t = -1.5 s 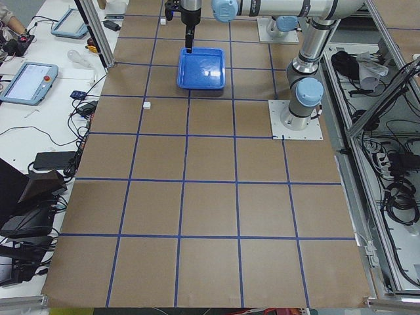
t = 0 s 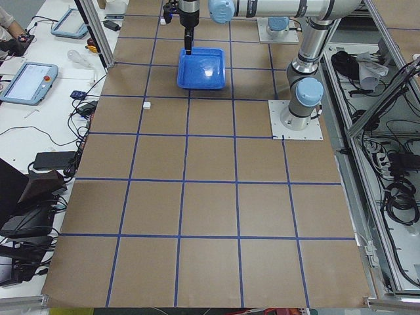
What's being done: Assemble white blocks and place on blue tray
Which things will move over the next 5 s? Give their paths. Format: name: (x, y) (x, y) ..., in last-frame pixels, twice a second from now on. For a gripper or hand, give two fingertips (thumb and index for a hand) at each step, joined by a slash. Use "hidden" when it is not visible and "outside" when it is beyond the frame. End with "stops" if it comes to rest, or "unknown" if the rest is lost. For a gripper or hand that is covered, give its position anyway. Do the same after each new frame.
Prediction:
human hand: (22, 38)/(28, 37) (22, 38)/(28, 37) (22, 38)/(28, 37) (22, 38)/(28, 37) (22, 35)/(27, 35) (23, 22)/(27, 23) (39, 11)/(44, 13) (50, 9)/(57, 11) (48, 12)/(55, 14) (33, 27)/(39, 27) (22, 38)/(28, 37)
robot's left gripper: (189, 56)/(190, 42) (184, 58)/(186, 45) (172, 67)/(174, 53) (163, 71)/(166, 58) (162, 72)/(165, 59) (162, 74)/(165, 61) (150, 85)/(155, 72) (141, 102)/(147, 90) (143, 107)/(148, 95) (146, 107)/(150, 95) (145, 111)/(149, 99)
robot's right gripper: outside outside (191, 2)/outside (187, 4)/(177, 2) (184, 10)/(172, 8) (181, 11)/(170, 9) (180, 11)/(169, 9) (180, 11)/(169, 10) (180, 11)/(169, 9) (179, 12)/(168, 10) (176, 15)/(164, 12)

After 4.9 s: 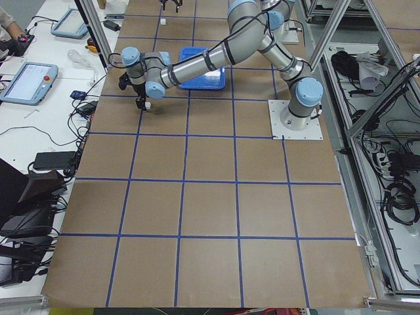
white block: (147, 105) (147, 105) (149, 100) (151, 94) (167, 86) (183, 77) (199, 68) (200, 70) (200, 72) (198, 72) (196, 72)
robot's left gripper: (145, 110)/(150, 98) (147, 112)/(150, 102) (148, 109)/(149, 104) (154, 98)/(155, 93) (175, 80)/(175, 75) (192, 68)/(193, 64) (198, 71)/(199, 67) (201, 73)/(201, 69) (200, 74)/(201, 66) (196, 76)/(197, 65) (195, 75)/(195, 72)
robot's right gripper: (177, 14)/(165, 12) (172, 16)/(160, 13) (168, 19)/(156, 17) (169, 22)/(157, 21) (171, 23)/(159, 22) (168, 24)/(161, 23) (166, 21)/(161, 21) (165, 18)/(159, 17) (166, 26)/(161, 26) (177, 34)/(172, 34) (192, 43)/(187, 43)

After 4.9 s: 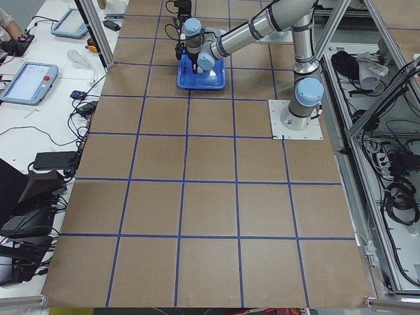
robot's right gripper: (189, 41)/(184, 40) (199, 49)/(193, 49) (202, 56)/(196, 55) (204, 62)/(198, 61) (205, 64)/(199, 64) (205, 67)/(200, 66) (205, 67)/(199, 67) (205, 68)/(200, 68) (206, 68)/(200, 68) (207, 67)/(197, 66) (207, 63)/(193, 61)

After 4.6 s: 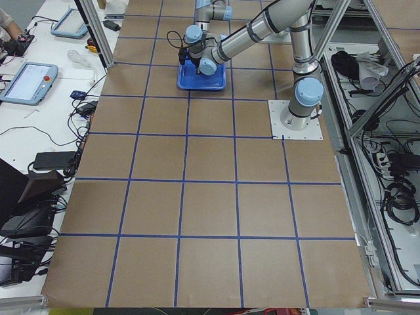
robot's left gripper: (200, 74)/(200, 74) (200, 73)/(200, 73) (201, 73)/(201, 73) (201, 73)/(201, 73) (200, 72)/(200, 72) (191, 66)/(191, 66) (186, 58)/(186, 58) (186, 52)/(186, 52) (191, 52)/(191, 51) (197, 53)/(198, 50) (196, 56)/(200, 44)
robot's right gripper: (207, 66)/(196, 66) (207, 61)/(193, 60) (200, 52)/(187, 48) (191, 39)/(182, 34) (189, 25)/(184, 21) (195, 18)/(192, 12) (205, 6)/outside outside outside stops

